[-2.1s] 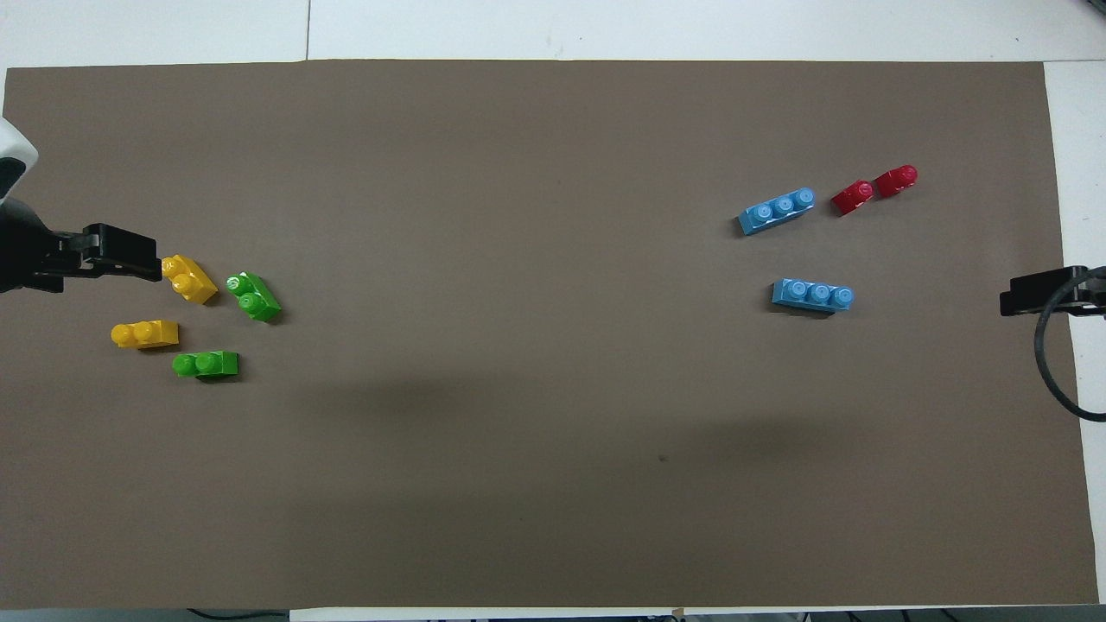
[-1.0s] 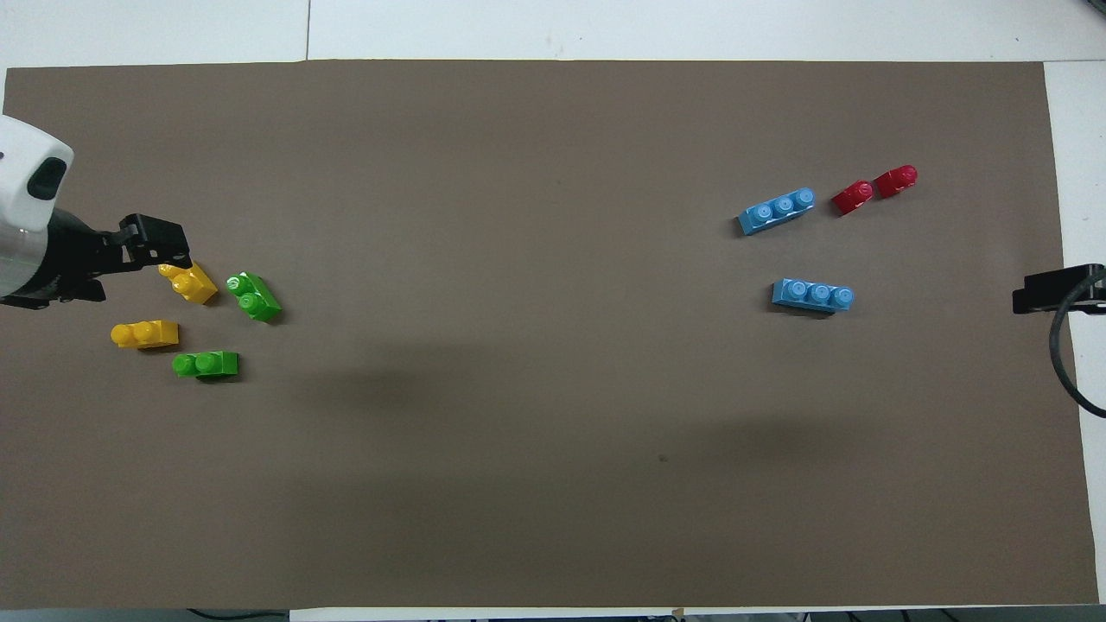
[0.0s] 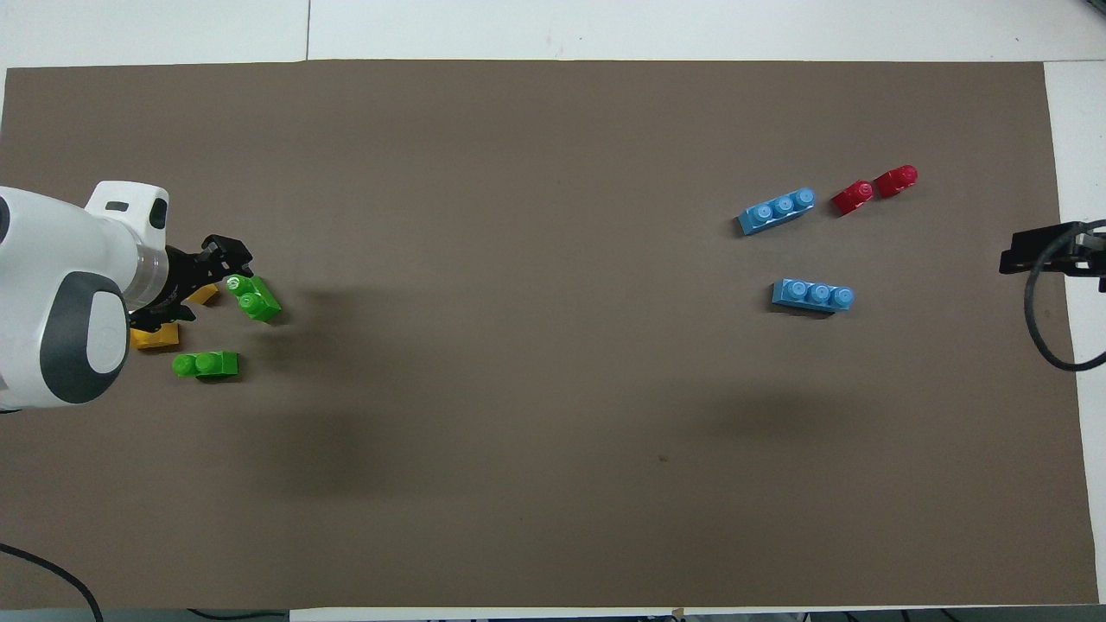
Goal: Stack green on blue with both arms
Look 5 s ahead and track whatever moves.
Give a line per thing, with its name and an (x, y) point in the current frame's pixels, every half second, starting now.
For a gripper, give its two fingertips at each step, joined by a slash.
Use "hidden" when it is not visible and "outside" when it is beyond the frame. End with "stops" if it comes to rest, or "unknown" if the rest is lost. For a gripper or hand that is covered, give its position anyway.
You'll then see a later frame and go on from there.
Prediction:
green toy brick: (254, 297) (254, 297) (254, 297) (257, 297) (256, 294) (241, 276) (274, 253) (334, 248) (343, 252) (344, 257) (355, 270)
robot's left gripper: (242, 269)/(189, 310) (254, 258)/(208, 300) (264, 259)/(220, 300) (257, 270)/(237, 289) (255, 269)/(239, 284) (240, 251)/(223, 268) (274, 227)/(260, 251) (321, 226)/(315, 255) (330, 230)/(324, 260) (331, 236)/(324, 266) (337, 252)/(333, 281)
robot's right gripper: (1103, 279)/(1009, 262) (1035, 253)/(957, 212) (918, 228)/(874, 170) (861, 209)/(827, 151) (831, 193)/(801, 138) (822, 196)/(795, 142) (823, 204)/(799, 152) (810, 209)/(789, 157) (806, 218)/(786, 167) (803, 222)/(782, 179) (792, 217)/(780, 200)

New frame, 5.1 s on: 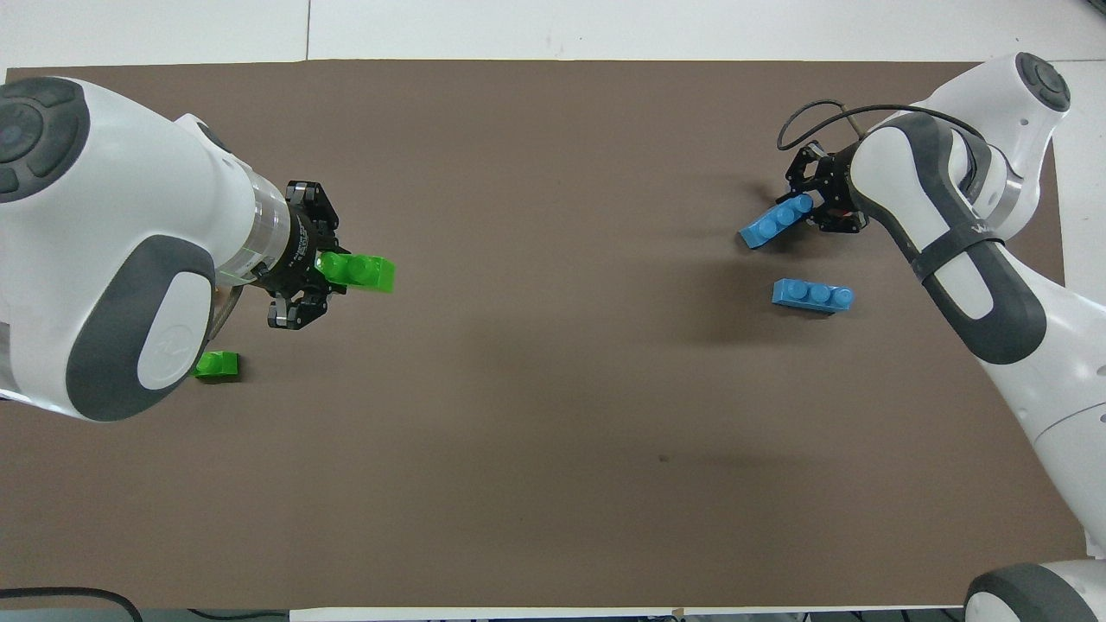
green toy brick: (356, 271) (393, 269) (429, 253) (431, 235) (466, 236) (493, 242) (503, 250) hidden hidden hidden hidden
blue toy brick: (776, 221) (745, 213) (637, 219) (594, 240) (565, 260) (549, 274) (548, 278) hidden hidden hidden hidden
robot's left gripper: (339, 254)/(335, 283) (375, 254)/(371, 283) (407, 241)/(405, 268) (406, 225)/(407, 252) (443, 223)/(446, 250) (470, 231)/(472, 257) (476, 237)/(478, 262) (496, 246)/(495, 271) (520, 270)/(517, 293) (520, 266)/(517, 289) (518, 258)/(515, 281)
robot's right gripper: (792, 218)/(780, 200) (762, 214)/(751, 194) (656, 229)/(650, 205) (604, 254)/(602, 231) (574, 272)/(574, 249) (567, 287)/(568, 265) stops

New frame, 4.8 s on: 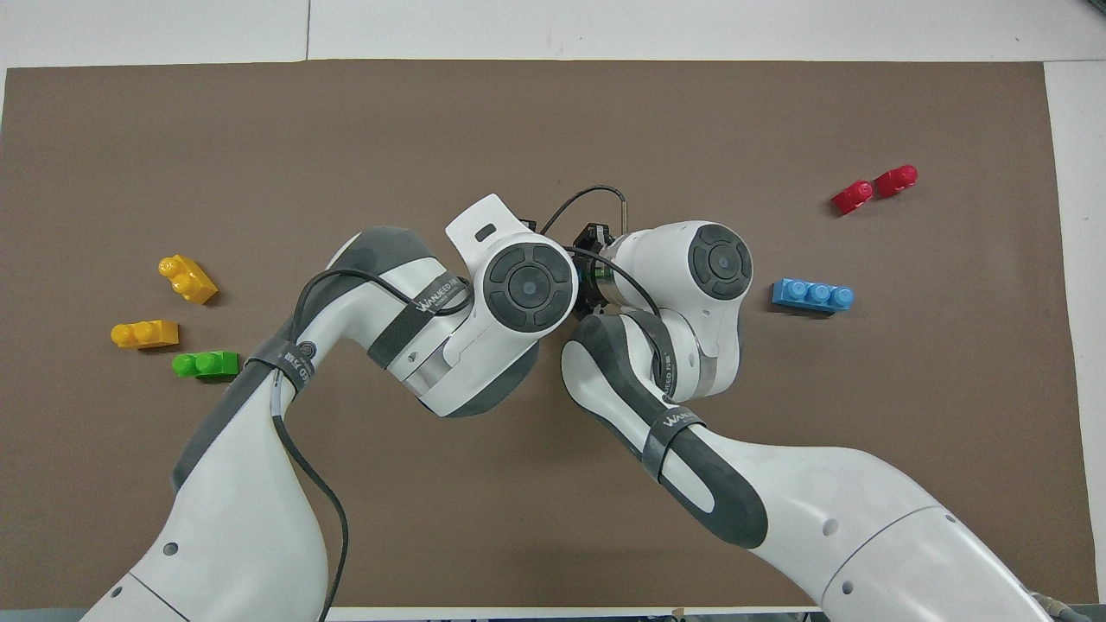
robot's left gripper: (515, 258)/(512, 282) (520, 257)/(517, 280) (521, 257)/(518, 280) (519, 252)/(513, 289) (496, 219)/(488, 284) (417, 188)/(408, 255) (352, 181)/(325, 241) (251, 210)/(196, 256) (188, 232)/(107, 260) (151, 285)/(56, 302) (139, 292)/(42, 307)
robot's right gripper: (566, 287)/(568, 266) (567, 288)/(567, 266) (567, 288)/(567, 266) (567, 288)/(568, 266) (568, 293)/(568, 269) (573, 316)/(573, 263) (589, 311)/(590, 258) (630, 292)/(629, 230) (688, 288)/(665, 227) (809, 269)/(757, 223) (932, 279)/(855, 255)

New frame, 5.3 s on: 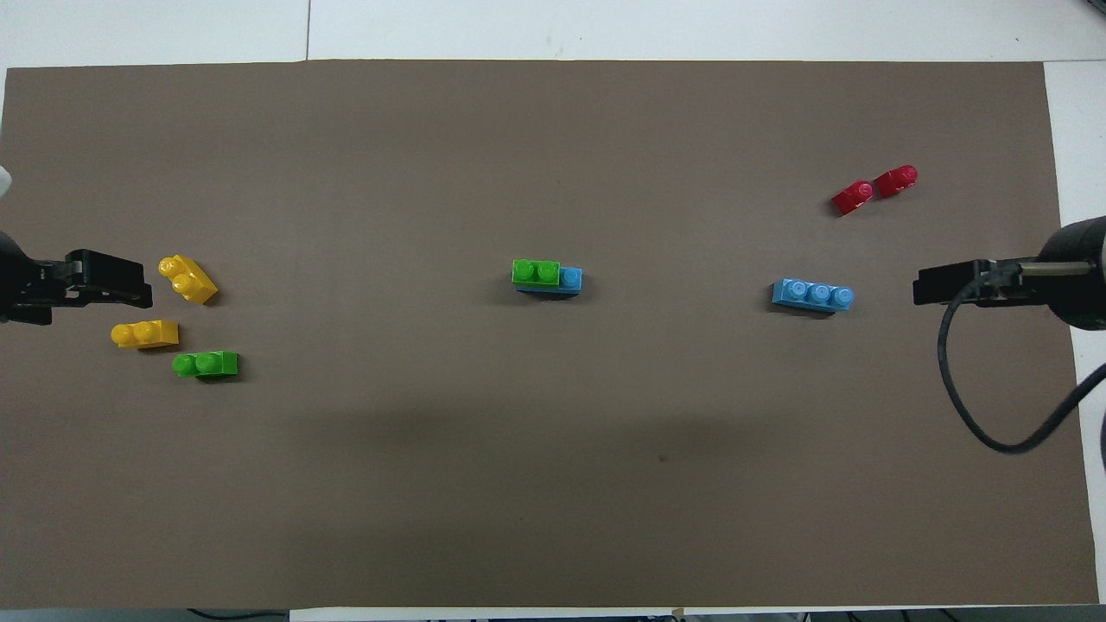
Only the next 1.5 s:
robot's right gripper: (1014, 291)/(919, 291) (1085, 291)/(982, 291) (1101, 278)/(999, 275) (1098, 282)/(996, 279)

